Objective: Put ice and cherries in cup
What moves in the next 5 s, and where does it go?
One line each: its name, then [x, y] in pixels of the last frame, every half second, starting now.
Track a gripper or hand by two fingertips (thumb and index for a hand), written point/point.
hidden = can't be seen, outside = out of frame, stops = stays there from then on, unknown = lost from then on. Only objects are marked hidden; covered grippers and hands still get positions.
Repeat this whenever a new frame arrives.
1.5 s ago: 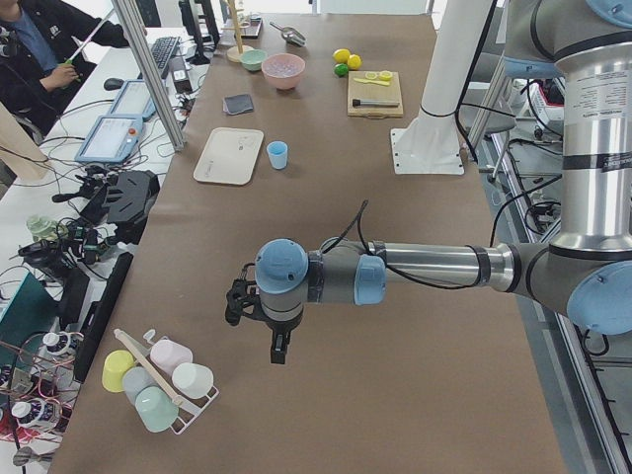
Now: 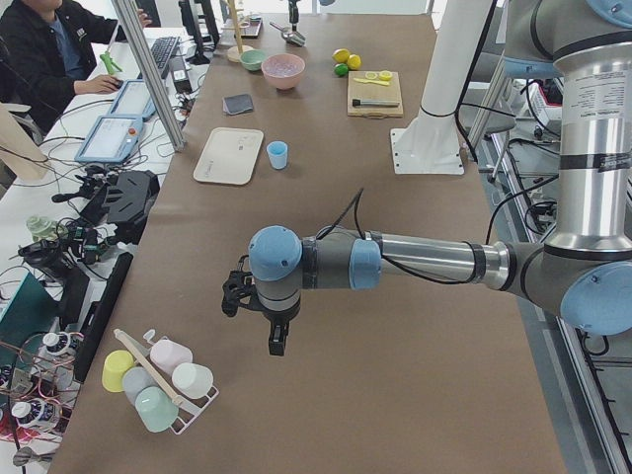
clear ice cube: [286, 73] [286, 73] [286, 73] [286, 73] [286, 73] [286, 73] [282, 72] [279, 76] [279, 101] [279, 123] [278, 134]
hand on the right: [145, 25]/[151, 21] [126, 32]/[129, 33] [106, 39]/[107, 45] [87, 45]/[85, 57] [116, 41]/[118, 47] [144, 37]/[151, 36] [152, 38]/[161, 37] stops
robot's right gripper: [295, 35]/[293, 27] [288, 63]/[282, 54] [289, 74]/[283, 65] [290, 79]/[284, 70] [290, 80]/[285, 74] [289, 79]/[286, 75] [284, 74]/[281, 70] [280, 77]/[279, 72] [284, 103]/[286, 97] [281, 126]/[285, 120] [279, 137]/[285, 131]

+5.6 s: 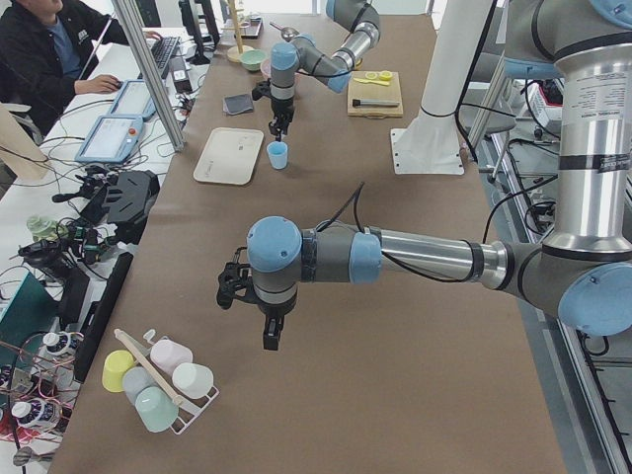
robot's right gripper: [280, 143]/[286, 137] [278, 143]/[287, 133] [279, 134]/[289, 121] [289, 107]/[291, 94] [288, 76]/[284, 64] [288, 70]/[283, 58] [292, 73]/[287, 62] [294, 74]/[291, 66] [296, 76]/[293, 69] [295, 75]/[294, 72] [291, 71]/[290, 68]

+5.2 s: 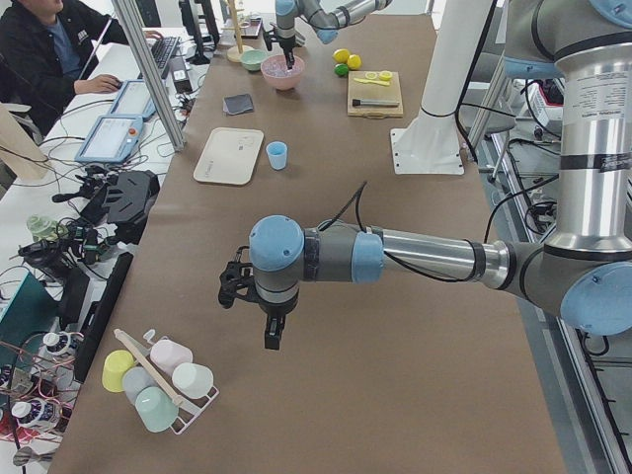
clear ice cube: [290, 70] [283, 93] [275, 116] [275, 129] [277, 139] hidden hidden hidden hidden hidden hidden
hand on the right: [152, 38]/[162, 38] [152, 38]/[162, 38] [152, 38]/[162, 38] [152, 38]/[162, 38] [152, 38]/[162, 38] [152, 38]/[162, 38] [152, 38]/[162, 38] [152, 38]/[162, 38] [133, 42]/[138, 46] [112, 47]/[112, 54] [95, 50]/[91, 61]
robot's left gripper: [275, 341]/[283, 303] [274, 340]/[281, 302] [275, 342]/[282, 304] [277, 344]/[284, 306] [277, 344]/[284, 306] [272, 340]/[280, 302] [262, 324]/[269, 288] [251, 297]/[257, 266] [250, 247]/[254, 222] [275, 229]/[281, 209] [283, 235]/[290, 215]
robot's right gripper: [287, 69]/[286, 66] [281, 85]/[281, 82] [276, 117]/[278, 113] [278, 135]/[280, 132] [278, 138]/[280, 134] [277, 136]/[283, 123] [275, 108]/[278, 95] [273, 63]/[272, 53] [290, 20]/[287, 12] [326, 10]/[323, 3] [336, 6]/outside

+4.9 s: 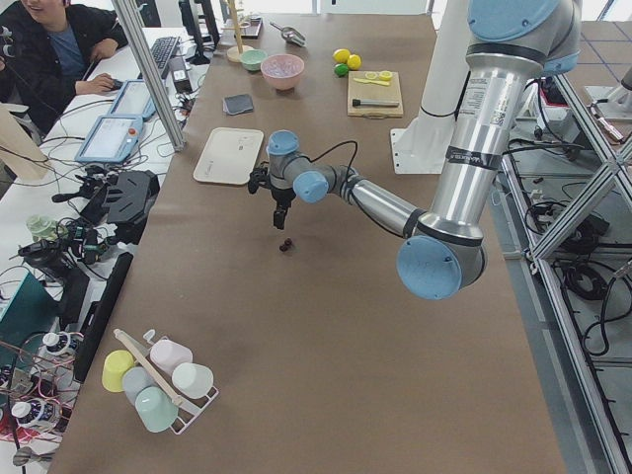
dark red cherries: [285, 245] [285, 245] [285, 245] [285, 244] [282, 235] [272, 198] [266, 151] [272, 152] stops
hand on the right: [96, 50]/[92, 61] [92, 49]/[86, 60] [88, 48]/[81, 58] [86, 48]/[79, 59] [89, 51]/[85, 63] [89, 51]/[85, 63] [89, 52]/[86, 64] [89, 52]/[85, 64] [89, 51]/[85, 63] [88, 49]/[84, 61] [112, 47]/[112, 56]
robot's left gripper: [282, 231]/[289, 211] [282, 252]/[292, 232] [279, 253]/[288, 236] [280, 249]/[284, 241] [277, 244]/[280, 239] [264, 204]/[267, 199] [259, 156]/[261, 151] [271, 141]/[273, 136] [274, 142]/[277, 131] [266, 154]/[271, 136] [248, 203]/[255, 180]

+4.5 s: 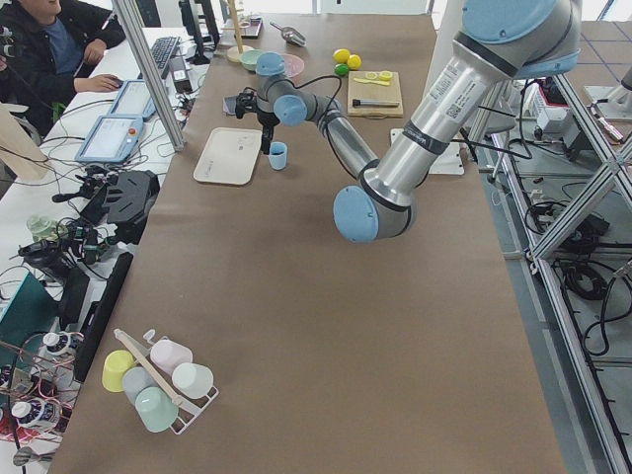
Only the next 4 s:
hand on the right: [88, 49]/[84, 61] [112, 47]/[111, 56] [135, 45]/[139, 50] [146, 43]/[151, 47] stops
robot's left gripper: [267, 154]/[271, 135] [248, 202]/[256, 179] [258, 280]/[270, 250] [268, 303]/[282, 271] [277, 314]/[289, 281] [283, 320]/[294, 286] [284, 320]/[295, 287] stops

